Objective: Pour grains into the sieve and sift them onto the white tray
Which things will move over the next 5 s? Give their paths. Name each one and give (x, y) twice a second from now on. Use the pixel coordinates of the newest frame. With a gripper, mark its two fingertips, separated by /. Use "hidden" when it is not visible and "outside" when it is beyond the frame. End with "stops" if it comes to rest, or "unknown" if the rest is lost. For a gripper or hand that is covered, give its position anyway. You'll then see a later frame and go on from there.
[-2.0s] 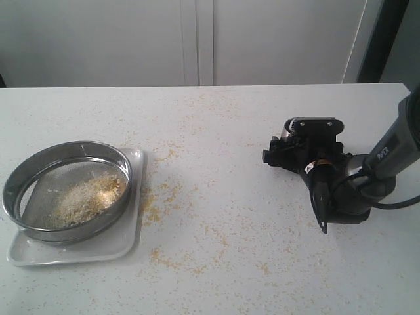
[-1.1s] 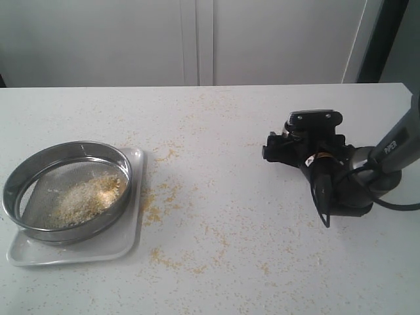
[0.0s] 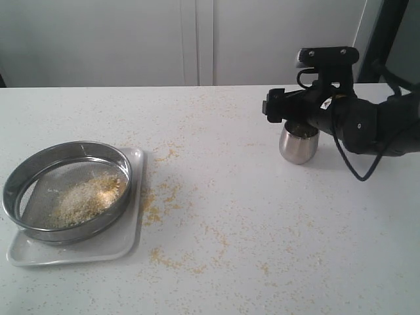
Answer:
robot's right gripper: (270, 101)/(318, 100) (285, 101)/(307, 100) (297, 128)/(298, 128) (306, 178)/(306, 178) (365, 178)/(365, 178) (388, 173)/(388, 173) stops

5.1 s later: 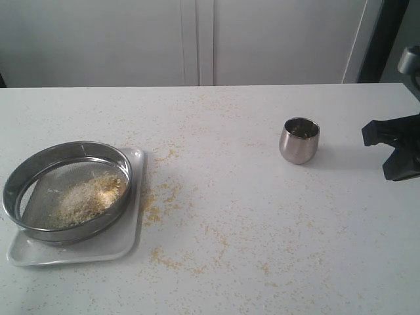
robot's left gripper: outside outside outside outside outside outside outside/(2, 147) outside outside/(13, 175) outside/(23, 191) outside/(26, 193)

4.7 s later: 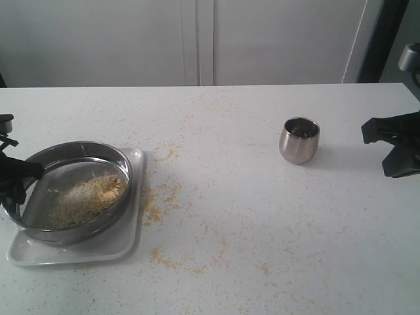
round metal sieve: (68, 192) (66, 194) (65, 196) (65, 196) (65, 178) (73, 171) (83, 167) (69, 181) (57, 179) (66, 180) (80, 182)
robot's left gripper: outside/(25, 193) outside/(26, 193) (12, 195)/(18, 194) (12, 195)/(19, 194) (12, 181)/(18, 180) (32, 172)/(38, 170) (33, 175)/(39, 172) (22, 184)/(28, 183) (2, 181)/(9, 180) (29, 181)/(35, 179) (2, 184)/(9, 182)

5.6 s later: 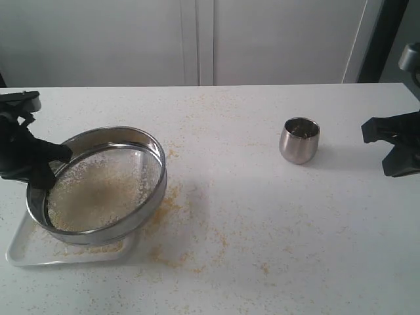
round metal sieve: (96, 185) (66, 179) (61, 177) (59, 175) (72, 177) (85, 179) (68, 170) (72, 181) (69, 180) (70, 180) (73, 181)
robot's left gripper: (41, 179)/(47, 178) (6, 175)/(13, 174) outside/(3, 175) outside/(5, 176) (10, 177)/(17, 175) (35, 175)/(42, 174) (25, 175)/(31, 173) (24, 188)/(31, 185) (11, 188)/(18, 186) (5, 190)/(11, 188) (31, 185)/(38, 183)

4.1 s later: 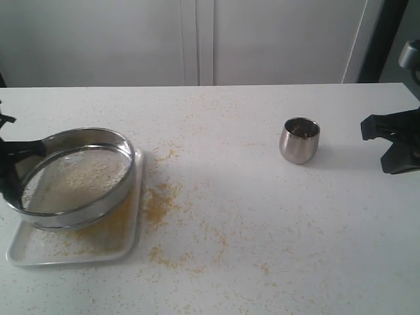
round metal sieve: (68, 179) (71, 180) (73, 181) (67, 175) (67, 165) (92, 175) (91, 175) (77, 173) (63, 173) (64, 176) (83, 182)
robot's left gripper: (19, 188)/(25, 185) (30, 189)/(36, 186) (37, 186)/(44, 185) (33, 184)/(40, 182) (11, 176)/(18, 173) (23, 176)/(29, 174) (16, 178)/(23, 176) (32, 179)/(39, 176) (31, 178)/(38, 176) (14, 183)/(21, 181) (33, 182)/(40, 180)

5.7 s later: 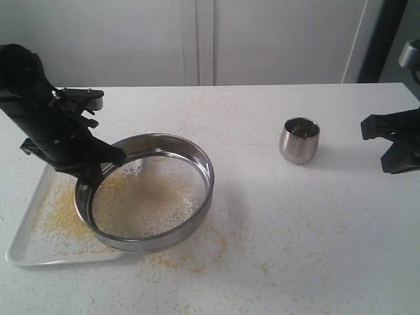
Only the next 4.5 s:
round metal sieve: (144, 192) (186, 201) (220, 207) (240, 214) (243, 220) (240, 220) (240, 221) (242, 221) stops
robot's left gripper: (99, 176)/(105, 176) (141, 180)/(147, 180) (173, 184)/(179, 184) (200, 192)/(205, 192) (194, 191)/(200, 193) (192, 190)/(198, 192) (192, 190)/(198, 192) (191, 190)/(198, 192) (178, 185)/(209, 195) (178, 184)/(209, 194)

